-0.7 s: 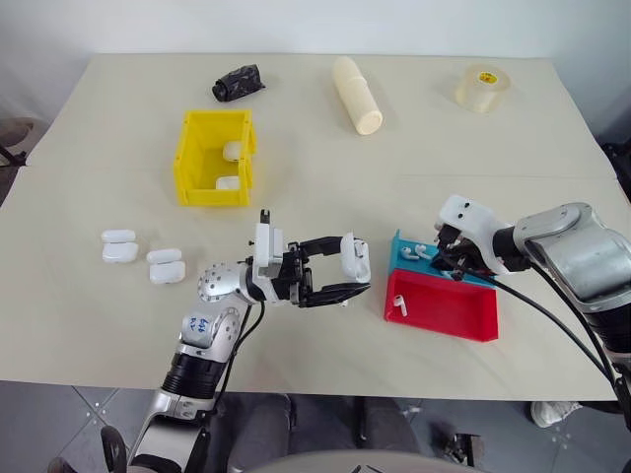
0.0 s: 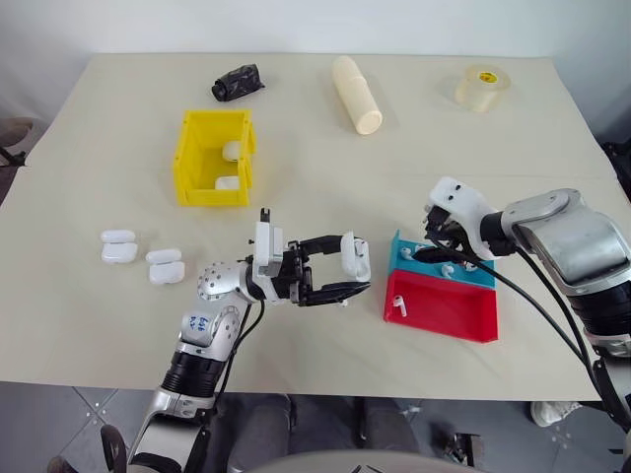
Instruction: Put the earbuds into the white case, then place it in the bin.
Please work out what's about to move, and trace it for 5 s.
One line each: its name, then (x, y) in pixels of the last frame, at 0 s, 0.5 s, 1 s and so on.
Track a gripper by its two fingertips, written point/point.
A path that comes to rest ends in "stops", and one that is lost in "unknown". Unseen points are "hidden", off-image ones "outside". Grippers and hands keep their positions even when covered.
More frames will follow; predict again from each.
white earbud charging case: (355, 257) (355, 256) (354, 256) (354, 250) (357, 236) (362, 225) (360, 223) (346, 238) (333, 253) (349, 263) (333, 250)
white earbud: (423, 252) (420, 250) (425, 237) (418, 218) (382, 218) (371, 213) (367, 212) (354, 228) (342, 245) hidden hidden
left gripper: (363, 242)/(371, 285) (363, 242)/(371, 284) (362, 241)/(370, 283) (360, 236)/(370, 278) (362, 223)/(373, 262) (367, 213)/(378, 254) (365, 211)/(376, 251) (350, 224)/(359, 263) (336, 238)/(342, 275) (353, 244)/(360, 283) (335, 233)/(343, 269)
right gripper: (423, 241)/(413, 256) (417, 246)/(411, 254) (422, 234)/(417, 242) (417, 213)/(412, 225) (382, 210)/(374, 225) (371, 215)/(363, 228) (370, 213)/(362, 225) (380, 221)/(372, 235) (389, 230)/(382, 244) (335, 250)/(332, 256) (384, 257)/(380, 264)

